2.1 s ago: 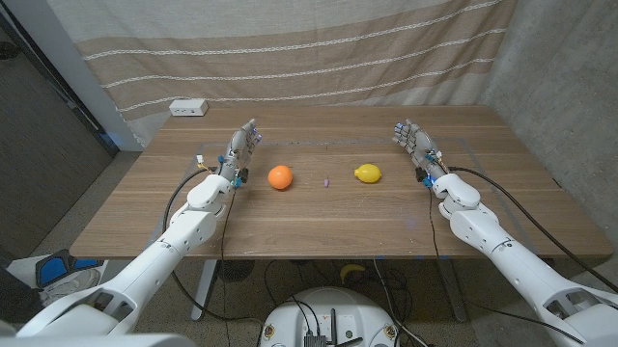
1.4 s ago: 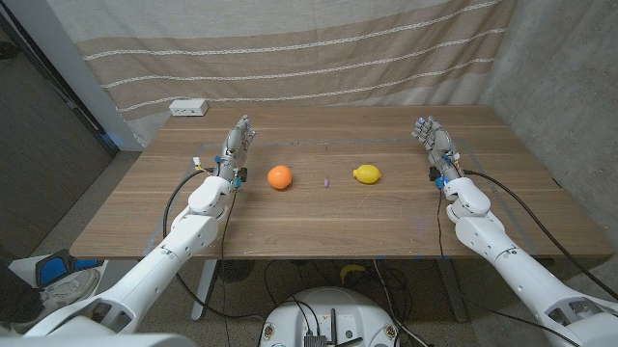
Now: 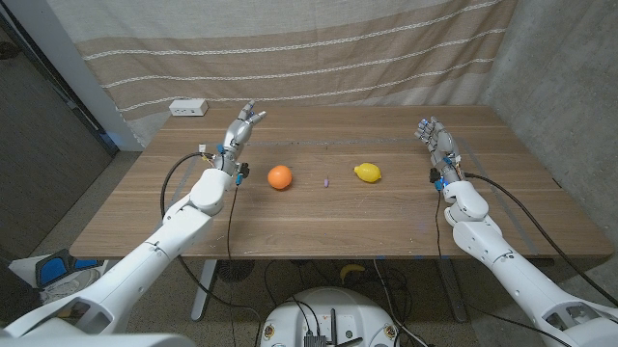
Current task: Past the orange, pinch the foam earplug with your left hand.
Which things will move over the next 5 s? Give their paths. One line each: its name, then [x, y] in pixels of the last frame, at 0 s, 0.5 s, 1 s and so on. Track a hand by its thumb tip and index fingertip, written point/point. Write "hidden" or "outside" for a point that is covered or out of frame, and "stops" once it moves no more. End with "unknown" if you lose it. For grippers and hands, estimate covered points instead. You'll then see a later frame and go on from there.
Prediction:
left robot hand: [266, 112]/[253, 101] [275, 115]/[263, 100] [285, 117]/[276, 101] [295, 121]/[288, 104] [304, 126]/[300, 110] [309, 133]/[306, 117] [313, 140]/[311, 124] [312, 147]/[314, 133] [311, 155]/[318, 141] [310, 161]/[319, 149] [307, 165]/[318, 156]
right robot hand: [432, 118]/[421, 123] [432, 117]/[421, 122] [433, 117]/[422, 121] [435, 117]/[423, 122] [436, 118]/[425, 122] [439, 119]/[427, 123] [441, 120]/[429, 125] [444, 122]/[431, 126] [447, 123]/[433, 128] stops

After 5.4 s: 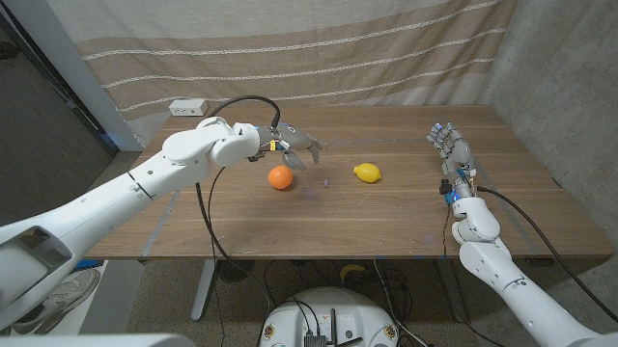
left robot hand: [305, 169]/[317, 162] [305, 172]/[319, 166] [306, 176]/[321, 170] [306, 179]/[323, 174] [308, 181]/[324, 175] [310, 183]/[326, 177] [312, 184]/[329, 179] [313, 184]/[330, 180] stops

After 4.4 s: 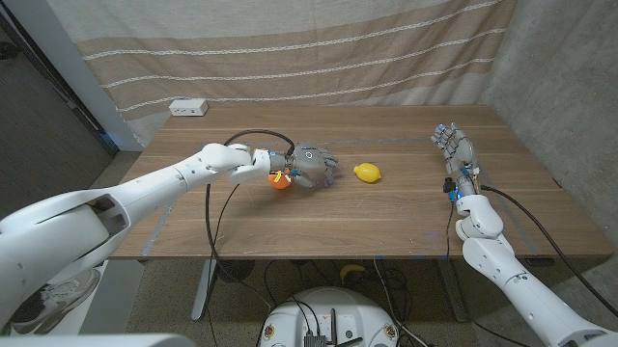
purple foam earplug: [326, 182] [326, 182] [326, 182] hidden hidden [324, 180] [327, 166] [329, 158] [325, 150] [323, 142] [320, 136]
left robot hand: [315, 186]/[331, 182] [315, 187]/[331, 183] [316, 186]/[331, 183] [318, 182]/[330, 181] [320, 180]/[329, 179] [321, 180]/[327, 179] [323, 168]/[330, 163] [325, 161]/[332, 155] [323, 152]/[328, 147] [320, 145]/[324, 139] [318, 140]/[320, 133]

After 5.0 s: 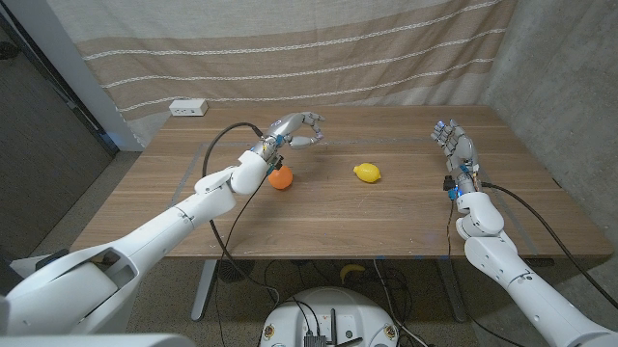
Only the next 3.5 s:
robot's left hand: [320, 139] [319, 137] [321, 137] [321, 135] [321, 133] [321, 131] [320, 128] [318, 126]

